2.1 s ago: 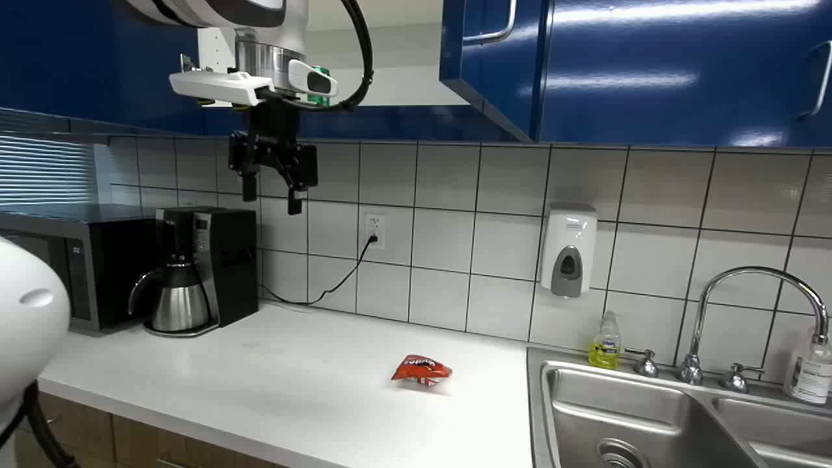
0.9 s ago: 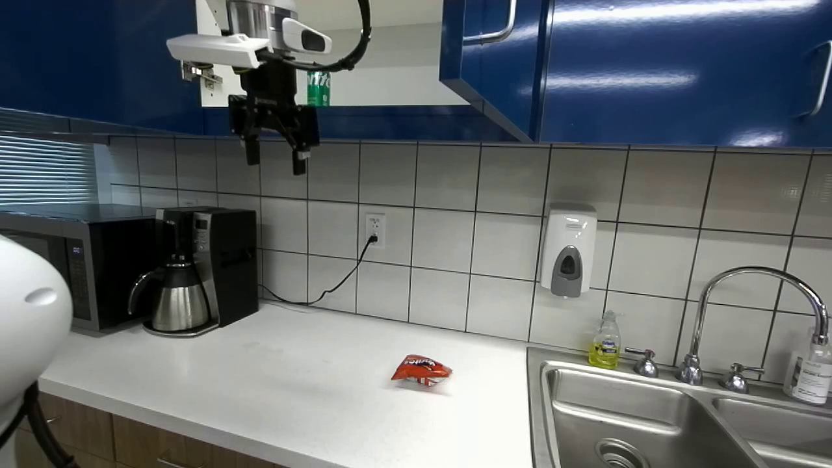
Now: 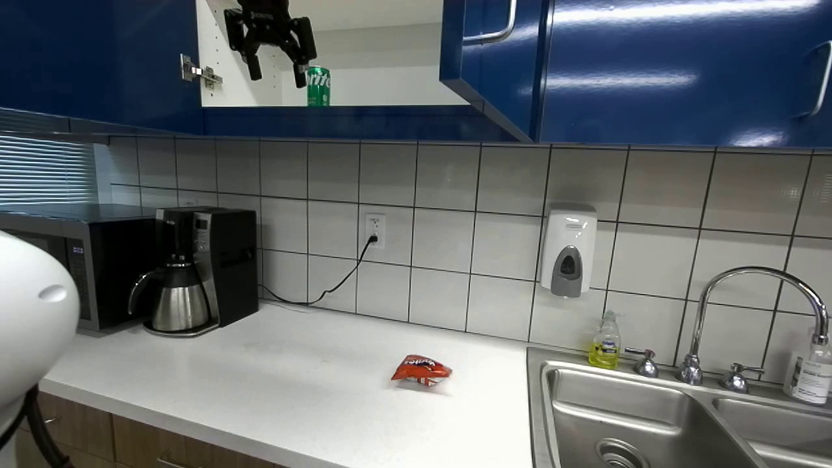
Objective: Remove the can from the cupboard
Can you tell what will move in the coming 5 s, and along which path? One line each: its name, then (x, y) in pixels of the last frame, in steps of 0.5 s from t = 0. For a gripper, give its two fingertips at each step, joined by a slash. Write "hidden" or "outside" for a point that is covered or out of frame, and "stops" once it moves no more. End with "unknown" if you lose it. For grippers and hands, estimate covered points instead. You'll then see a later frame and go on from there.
gripper: (302, 87)/(259, 81) (306, 67)/(266, 61) (314, 59)/(278, 53) (328, 61)/(295, 57) (326, 76)/(294, 72) (328, 82)/(297, 79) (328, 86)/(298, 83) (331, 90)/(302, 87) (333, 92)/(304, 88) (332, 95)/(309, 92) (330, 97)/(311, 94)

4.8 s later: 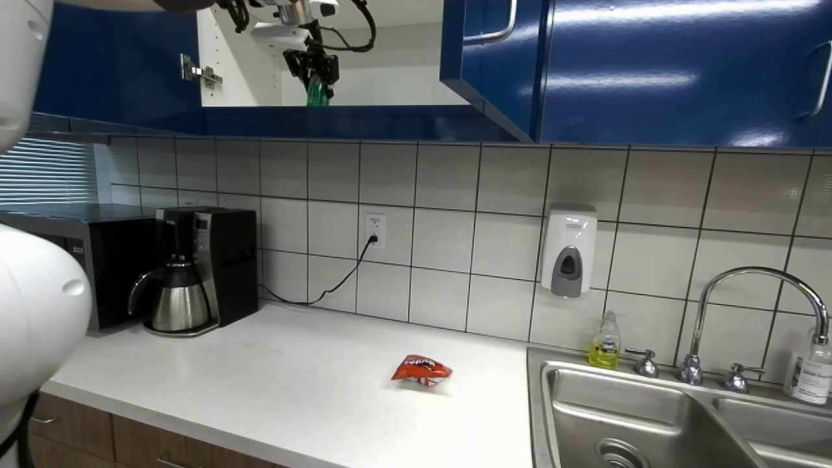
green soda can: (318, 90) (316, 85) (309, 65) (302, 42) (291, 39) (278, 64) (274, 106) (279, 152) (285, 193) (291, 231) (289, 265)
gripper: (331, 97)/(312, 94) (328, 93)/(309, 90) (322, 69)/(302, 66) (316, 45)/(295, 43) (307, 38)/(284, 36) (293, 68)/(269, 65) (292, 116)/(268, 110) (297, 160)/(273, 153) (302, 199)/(278, 192) (306, 237)/(283, 230) (305, 269)/(282, 261)

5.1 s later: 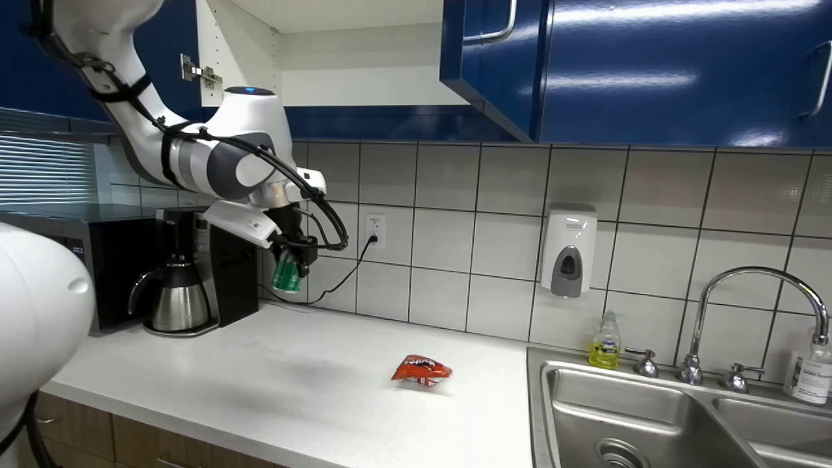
green soda can: (289, 269) (287, 281) (287, 282) (289, 286) (286, 302) (290, 320) (300, 340) (309, 346) (316, 343) stops
gripper: (304, 273)/(282, 265) (303, 285)/(280, 277) (303, 285)/(280, 277) (303, 290)/(281, 282) (301, 307)/(280, 299) (303, 325)/(282, 319) (312, 343)/(291, 337) (319, 356)/(298, 351) (328, 345)/(307, 341) stops

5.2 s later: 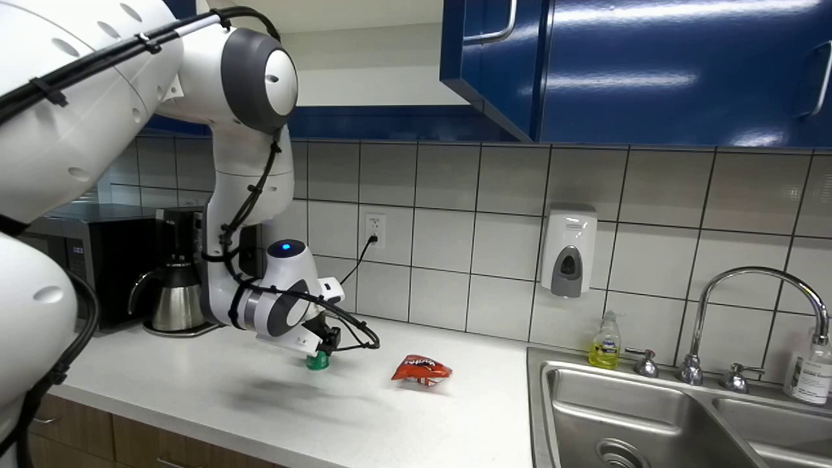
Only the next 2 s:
gripper: (329, 351)/(306, 347) (330, 356)/(298, 350) (317, 351)/(283, 345) (297, 334)/(260, 328) (292, 321)/(255, 314)

